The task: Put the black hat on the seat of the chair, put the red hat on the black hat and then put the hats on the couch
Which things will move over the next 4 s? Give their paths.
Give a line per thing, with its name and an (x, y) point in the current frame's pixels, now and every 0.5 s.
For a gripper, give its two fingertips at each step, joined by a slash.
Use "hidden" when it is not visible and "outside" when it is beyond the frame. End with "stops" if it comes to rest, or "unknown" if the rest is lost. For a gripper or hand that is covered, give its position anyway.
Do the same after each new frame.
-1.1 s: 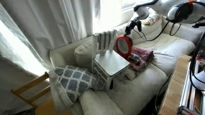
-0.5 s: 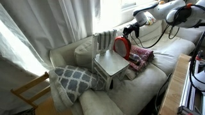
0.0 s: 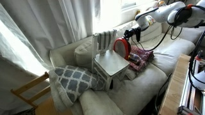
gripper: (123, 40)/(123, 40) (123, 43)/(123, 43) (124, 43)/(124, 42) (126, 42)/(126, 42) (128, 40)/(127, 41) (129, 34)/(127, 37) (128, 26)/(126, 28) (133, 20)/(129, 21) (136, 20)/(131, 19)

